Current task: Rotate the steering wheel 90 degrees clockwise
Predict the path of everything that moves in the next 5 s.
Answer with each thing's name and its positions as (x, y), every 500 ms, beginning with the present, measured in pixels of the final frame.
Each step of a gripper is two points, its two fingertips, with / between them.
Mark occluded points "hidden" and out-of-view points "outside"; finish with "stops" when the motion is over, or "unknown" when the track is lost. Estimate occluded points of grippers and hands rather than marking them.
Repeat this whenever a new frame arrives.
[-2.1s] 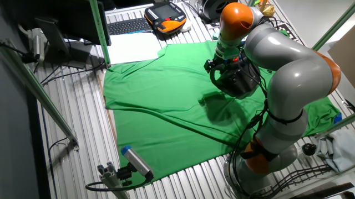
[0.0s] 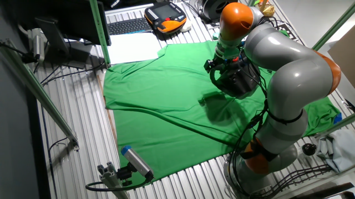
gripper: (208, 71)/(222, 67) (208, 71)/(222, 67) (208, 71)/(222, 67) (209, 71)/(221, 68) (212, 71)/(218, 69) (215, 70)/(215, 70) (216, 68)/(216, 68) (221, 60)/(221, 60) (227, 52)/(227, 52) (227, 42)/(227, 42) (226, 44)/(226, 44)

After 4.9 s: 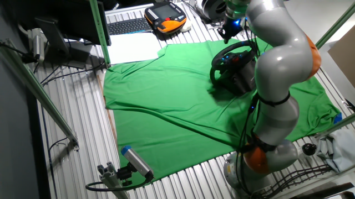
gripper: (226, 43)/(226, 43) (225, 47)/(225, 47) (225, 47)/(225, 47) (226, 47)/(226, 47) (228, 45)/(232, 45) (235, 45)/(243, 45) (242, 45)/(250, 45) (245, 46)/(253, 48) (247, 48)/(255, 51) (247, 48)/(255, 52) (247, 50)/(254, 54)

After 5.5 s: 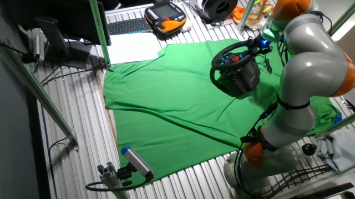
gripper: (247, 52)/(253, 55) (247, 52)/(252, 55) (246, 53)/(252, 56) (245, 54)/(250, 57) (243, 55)/(248, 58) (242, 57)/(247, 60) (240, 58)/(245, 61) (239, 59)/(244, 62) (237, 60)/(242, 64) (235, 61)/(240, 65) (235, 62)/(239, 65)

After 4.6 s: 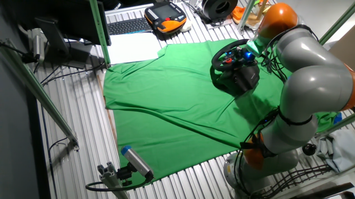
gripper: (235, 61)/(239, 65) (235, 62)/(239, 65) (233, 62)/(237, 66) (232, 63)/(235, 66) (231, 63)/(234, 66) (230, 63)/(233, 66) (229, 63)/(232, 66) (228, 63)/(230, 66) (228, 64)/(228, 65) (228, 64)/(228, 65) (229, 61)/(233, 67)

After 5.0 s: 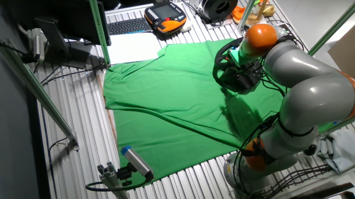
gripper: (229, 61)/(233, 67) (230, 60)/(235, 66) (233, 58)/(238, 64) (234, 57)/(240, 63) (235, 58)/(239, 62) (235, 59)/(238, 63) (234, 59)/(238, 63) (233, 60)/(236, 64) (232, 61)/(234, 64) (231, 61)/(233, 63) (231, 62)/(231, 62)

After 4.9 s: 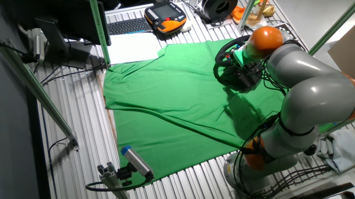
gripper: (231, 62)/(232, 62) (232, 61)/(232, 61) (235, 59)/(236, 59) (235, 58)/(236, 59) (235, 58)/(236, 59) (235, 58)/(237, 59) (238, 54)/(242, 58) stops

